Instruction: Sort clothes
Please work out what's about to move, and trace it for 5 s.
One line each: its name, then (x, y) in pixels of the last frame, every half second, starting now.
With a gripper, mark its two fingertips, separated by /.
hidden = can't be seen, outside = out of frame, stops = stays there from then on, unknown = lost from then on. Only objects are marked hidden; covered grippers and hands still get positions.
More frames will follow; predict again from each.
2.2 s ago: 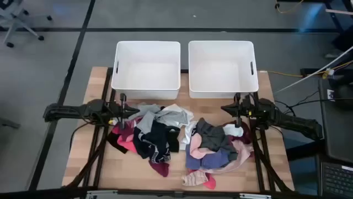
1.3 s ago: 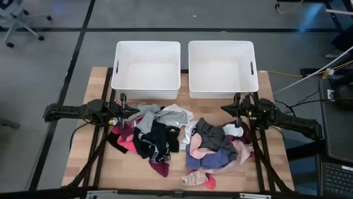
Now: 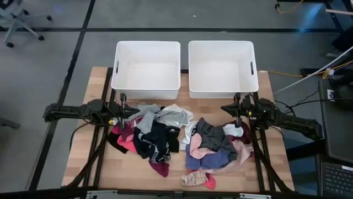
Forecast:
robot's left gripper: (140, 111)/(140, 111) (140, 111)/(140, 111) (140, 110)/(140, 110) (137, 109)/(137, 109) (136, 112)/(136, 112) (149, 116)/(149, 116) (159, 119)/(159, 119) (168, 121)/(168, 121) (175, 112)/(176, 116) (177, 112)/(178, 121) (174, 112)/(176, 118)
robot's right gripper: (221, 108)/(221, 108) (221, 108)/(221, 108) (221, 108)/(221, 108) (221, 108)/(221, 108) (221, 107)/(221, 107) (229, 101)/(229, 101) (236, 103)/(236, 103) (221, 100)/(221, 100) (218, 100)/(218, 100) stops

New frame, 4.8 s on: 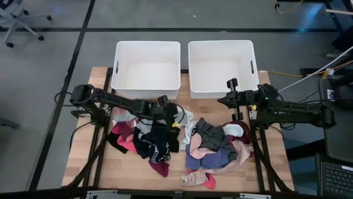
gray sock: (170, 117) (170, 117) (171, 117) (172, 116) (173, 111) (176, 98) (159, 67) (150, 64) (152, 74) (154, 79) (154, 82)
robot's left gripper: (174, 110)/(176, 117) (174, 112)/(175, 119) (174, 114)/(175, 120) (174, 117)/(174, 118) (176, 117)/(176, 117) (169, 90)/(169, 90) (152, 56)/(152, 56) (145, 53)/(145, 53) (144, 60)/(145, 61) (144, 63)/(149, 68) (157, 89)/(160, 96)

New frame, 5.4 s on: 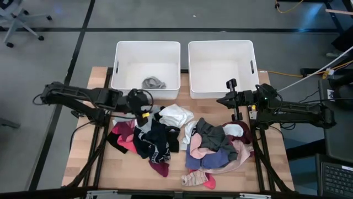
gray sock: (146, 122) (146, 122) (146, 121) (147, 121) (151, 118) (158, 102) (159, 81) (149, 69) (149, 79) (149, 82) (149, 82)
robot's left gripper: (149, 105)/(152, 112) (147, 110)/(150, 116) (149, 114)/(152, 120) (150, 118)/(150, 118) (153, 116)/(153, 116) (161, 97)/(161, 97) (158, 65)/(158, 66) (147, 54)/(148, 54) (144, 57)/(148, 62) (160, 84)/(163, 90) (148, 104)/(150, 110)

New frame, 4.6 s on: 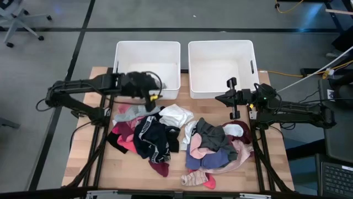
light gray garment: (137, 112) (137, 112) (137, 112) (137, 112) (137, 112) (140, 110) (152, 96) (160, 82) (147, 62) (145, 65) (147, 79)
robot's left gripper: (160, 89)/(162, 96) (145, 107)/(148, 112) (136, 108)/(140, 113) (137, 111)/(141, 115) (142, 114)/(142, 114) (145, 112)/(145, 113) (154, 100)/(154, 100) (153, 76)/(153, 76) (144, 56)/(145, 56) (138, 50)/(141, 52) (144, 56)/(149, 62)

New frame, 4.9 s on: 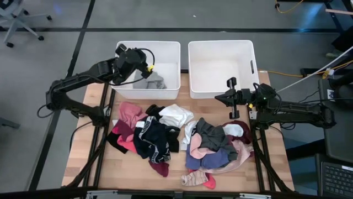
white garment: (176, 116) (176, 116) (176, 116) (176, 116) (176, 116) (176, 116) (177, 116) (180, 117) (178, 113) (174, 107) (167, 92)
robot's left gripper: (140, 52)/(146, 58) (161, 86)/(164, 93) (168, 107)/(171, 115) (175, 114)/(177, 121) (176, 116)/(177, 122) (175, 119)/(176, 125) (175, 122)/(175, 123) (178, 121)/(178, 121) (180, 115)/(180, 115) (176, 98)/(176, 98) (167, 73)/(167, 73)

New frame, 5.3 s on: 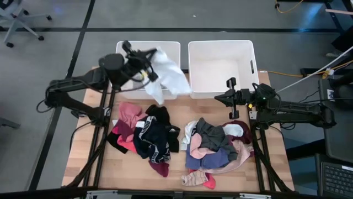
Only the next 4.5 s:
white garment: (165, 76) (144, 62) (145, 72) (148, 76) stops
robot's left gripper: (156, 49)/(156, 49) (144, 28)/(144, 28) (144, 43)/(145, 44) (146, 49)/(152, 55) (160, 79)/(162, 87) (157, 90)/(159, 98) (154, 91)/(155, 99) stops
robot's right gripper: (215, 97)/(215, 97) (215, 97)/(215, 97) (215, 97)/(215, 97) (215, 97)/(215, 97) (214, 98)/(214, 97) (206, 94)/(206, 94) (207, 107)/(207, 107) (229, 121)/(229, 121) (234, 125)/(238, 122) (233, 127)/(238, 122)

